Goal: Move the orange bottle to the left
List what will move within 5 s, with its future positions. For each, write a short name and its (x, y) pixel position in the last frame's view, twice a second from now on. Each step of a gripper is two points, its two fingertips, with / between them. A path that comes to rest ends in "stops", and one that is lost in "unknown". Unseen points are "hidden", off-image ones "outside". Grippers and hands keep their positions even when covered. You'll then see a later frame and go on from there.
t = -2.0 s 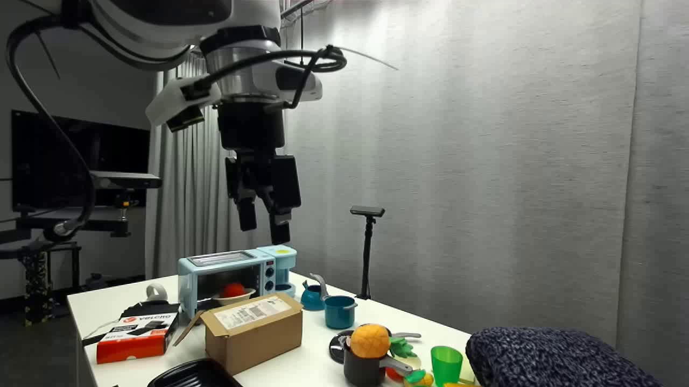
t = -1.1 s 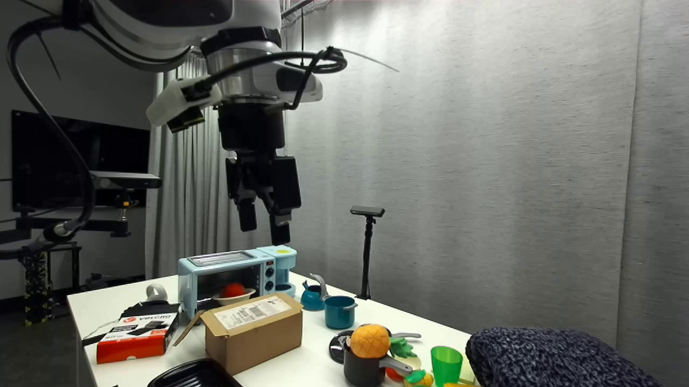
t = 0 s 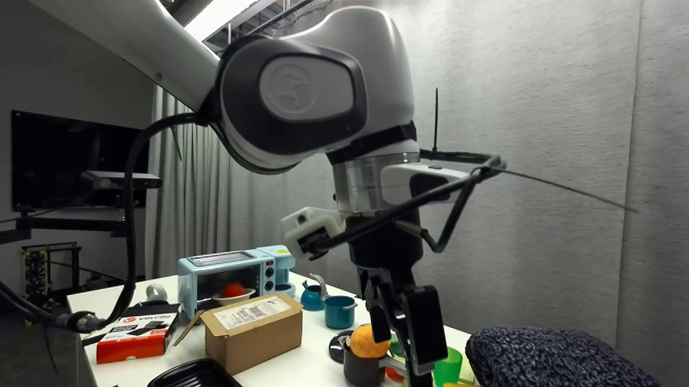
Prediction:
gripper: outside/(382, 342) outside/(388, 354) outside/(407, 372) outside outside outside outside outside outside outside outside

